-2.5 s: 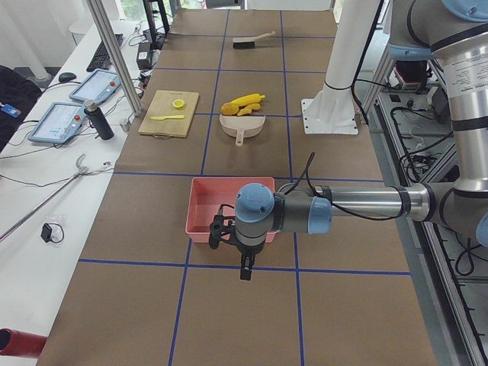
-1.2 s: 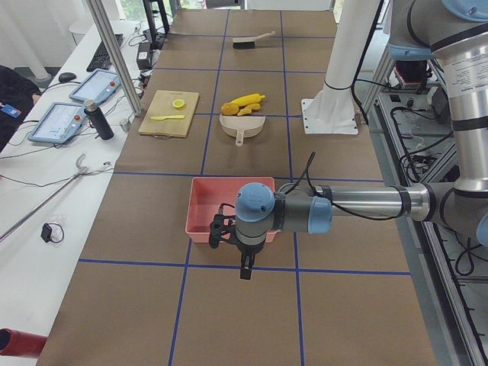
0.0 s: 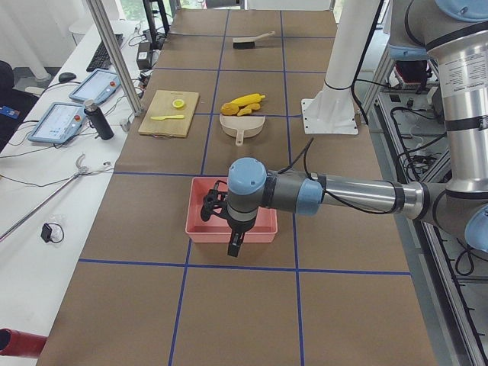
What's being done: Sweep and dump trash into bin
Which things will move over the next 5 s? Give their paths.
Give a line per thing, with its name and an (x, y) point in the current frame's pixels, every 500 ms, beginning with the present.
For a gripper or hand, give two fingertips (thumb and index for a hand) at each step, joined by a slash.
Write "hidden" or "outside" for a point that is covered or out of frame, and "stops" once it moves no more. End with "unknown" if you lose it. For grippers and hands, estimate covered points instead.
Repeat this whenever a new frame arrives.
robot's left gripper: (235, 252)/(243, 226) (207, 190)/(223, 173) (209, 133)/(228, 124) (215, 118)/(234, 113) (216, 113)/(236, 109) (215, 103)/(236, 104) (221, 111)/(241, 114) (228, 120)/(247, 121) (226, 126)/(245, 126) (227, 132)/(245, 132) (233, 135)/(251, 134)
robot's right gripper: (239, 6)/(242, 0) (240, 6)/(243, 0) (242, 7)/(244, 2) (251, 11)/(253, 6) (260, 18)/(261, 13) (262, 27)/(262, 21) (263, 34)/(263, 28) (264, 38)/(264, 32) (266, 40)/(266, 33) (268, 41)/(268, 35) (271, 41)/(271, 38)

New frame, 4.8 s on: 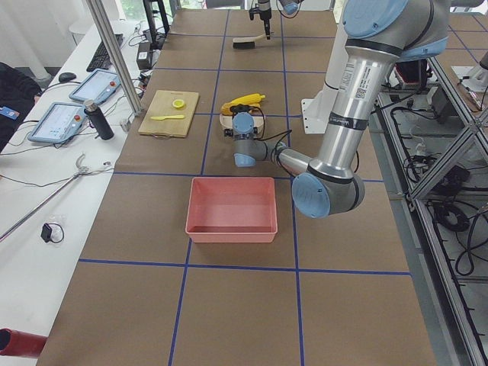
hand brush with black bristles: (249, 41) (248, 41) (247, 40) (246, 49) (245, 59) (247, 69) (250, 77) (251, 84) (249, 91) (249, 97) (249, 100)
yellow corn cob: (247, 100) (247, 100) (247, 100) (247, 100) (247, 100) (247, 100) (247, 100) (247, 100) (248, 102) (248, 107) (248, 111)
robot's right gripper: (270, 41)/(270, 36) (272, 41)/(272, 39) (271, 40)/(270, 38) (269, 47)/(269, 46) (269, 59)/(269, 57) (271, 67)/(271, 65) (278, 73)/(278, 71) (277, 79)/(276, 77) (274, 88)/(274, 85) (275, 92)/(274, 90) (275, 98)/(275, 95)

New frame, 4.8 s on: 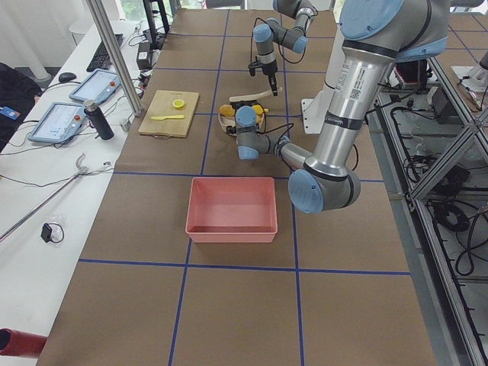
hand brush with black bristles: (249, 99) (249, 101) (248, 103) (247, 104) (246, 101) (241, 87) (236, 73) (236, 61) (239, 50) (241, 39) (244, 37)
beige dustpan: (241, 124) (241, 124) (241, 124) (241, 124) (241, 124) (240, 123) (240, 122) (232, 117) (222, 110) (212, 102) (207, 141)
yellow corn cob: (249, 110) (248, 112) (247, 114) (247, 114) (247, 114) (246, 113) (246, 112) (238, 106) (227, 98) (216, 89) (211, 125)
orange-brown potato: (227, 111) (228, 115) (228, 118) (229, 120) (229, 120) (228, 119) (228, 119) (222, 113) (212, 106) (203, 98) (206, 138)
yellow ginger root: (249, 117) hidden hidden hidden hidden hidden hidden hidden hidden (220, 100) (219, 135)
robot's left gripper: (233, 132)/(251, 131) (233, 132)/(251, 131) (233, 132)/(251, 131) (234, 133)/(251, 132) (235, 133)/(249, 132) (238, 133)/(246, 133) (242, 133)/(243, 133) (242, 127)/(242, 127) (231, 118)/(232, 118) (222, 113)/(222, 113) (219, 138)/(219, 138)
robot's right gripper: (275, 94)/(275, 92) (274, 100)/(274, 97) (275, 99)/(275, 96) (276, 101)/(275, 98) (273, 98)/(273, 95) (270, 88)/(270, 85) (262, 69)/(262, 67) (256, 55)/(256, 52) (256, 43)/(256, 41) (263, 37)/(263, 34) (269, 36)/(269, 33)

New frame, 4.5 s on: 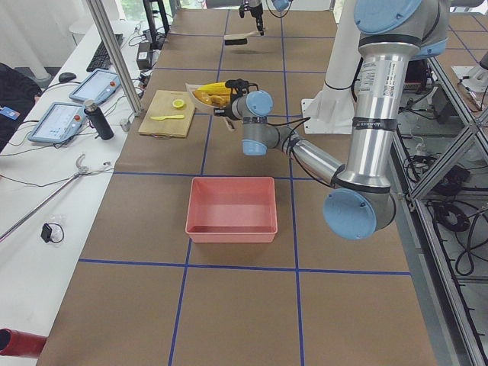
hand brush with black bristles: (241, 38) (244, 37) (248, 36) (249, 35) stops
beige dustpan: (211, 102) (207, 142) (203, 183) (202, 211) (203, 219) (201, 214) (199, 205) (196, 194) (192, 188) (189, 182) (192, 172)
yellow corn cob: (216, 89) (211, 126) (205, 163) (204, 190) (206, 198) (206, 193) hidden hidden hidden hidden hidden
orange-brown potato: (203, 98) (206, 139) (210, 181) (213, 211) (212, 217) (207, 209) (205, 201) (206, 194) hidden hidden hidden
yellow ginger root: (220, 100) (219, 136) (217, 172) (218, 199) (219, 209) (219, 208) hidden hidden hidden (204, 223) (204, 222)
robot's left gripper: (222, 114)/(222, 114) (219, 139)/(219, 139) (224, 185)/(224, 185) (228, 231)/(228, 230) (225, 230)/(226, 230) (219, 227)/(219, 227) (215, 220)/(215, 220) (209, 211)/(209, 211) (206, 208)/(206, 208) (196, 198)/(197, 198) (195, 198)/(195, 198)
robot's right gripper: (263, 37)/(263, 34) (269, 36)/(269, 33) (271, 35)/(271, 33) (271, 34)/(271, 32) (272, 34)/(272, 33) (271, 35)/(271, 33) (270, 35)/(270, 30) (262, 29)/(263, 24) (252, 23)/(252, 19) (248, 20)/(248, 15) (242, 13)/(243, 8)

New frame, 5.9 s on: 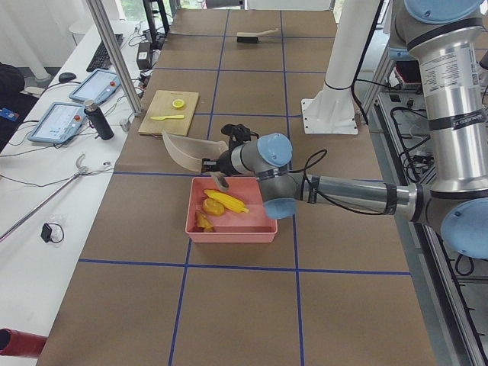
beige dustpan: (196, 155) (214, 141) (231, 128) (242, 123) (246, 125) stops
human hand: outside outside (25, 103)/(23, 111) (21, 109)/(18, 117) (12, 121)/(10, 128) (10, 125)/(8, 132) (8, 120)/(10, 127) (3, 113)/(13, 120) stops
robot's left gripper: (206, 170)/(207, 170) (216, 139)/(217, 139) (234, 129)/(234, 129) (245, 138)/(246, 138) (246, 136)/(247, 136) (245, 136)/(246, 136) (230, 130)/(248, 132) (204, 143)/(225, 144) (179, 185)/(202, 180) (199, 257)/(212, 233) (223, 273)/(226, 243)

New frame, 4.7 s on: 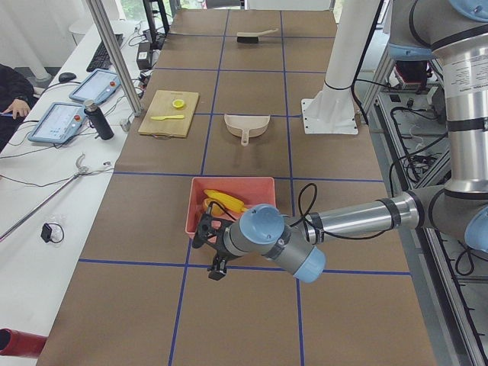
robot's left gripper: (210, 269)/(219, 240) (227, 273)/(228, 243) (236, 280)/(236, 251) (246, 269)/(246, 242) stops

